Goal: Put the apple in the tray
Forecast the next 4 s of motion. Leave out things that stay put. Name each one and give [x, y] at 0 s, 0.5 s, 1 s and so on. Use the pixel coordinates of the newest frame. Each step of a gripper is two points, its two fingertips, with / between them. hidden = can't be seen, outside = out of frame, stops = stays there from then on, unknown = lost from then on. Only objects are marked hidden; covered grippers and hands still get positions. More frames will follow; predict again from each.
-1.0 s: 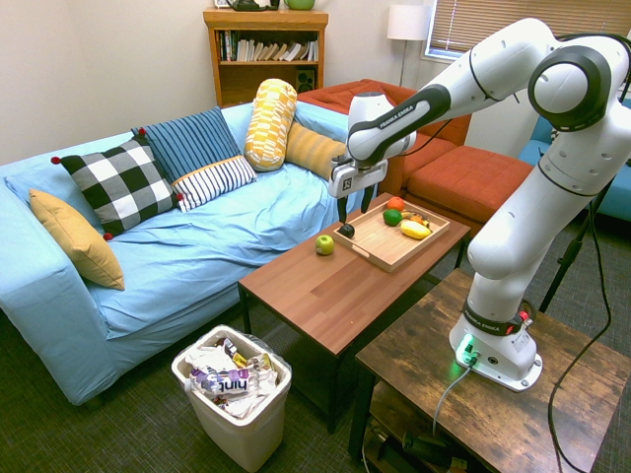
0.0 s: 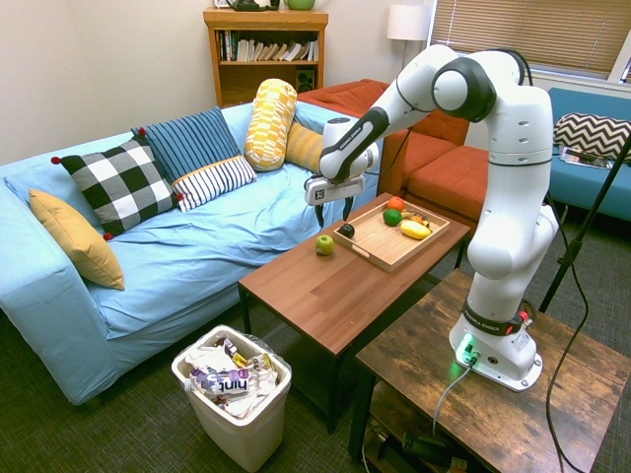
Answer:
green apple: [324, 245] [324, 245] [324, 245] [324, 245] [324, 245] [342, 212] [375, 212] [382, 230] [383, 236]
robot gripper: [321, 227]/[345, 220] [316, 235]/[339, 229] [315, 243]/[337, 238] [315, 246]/[335, 241] [315, 246]/[334, 241] [332, 212]/[352, 209] [365, 213]/[384, 210] [373, 231]/[391, 228] [373, 237]/[391, 235]

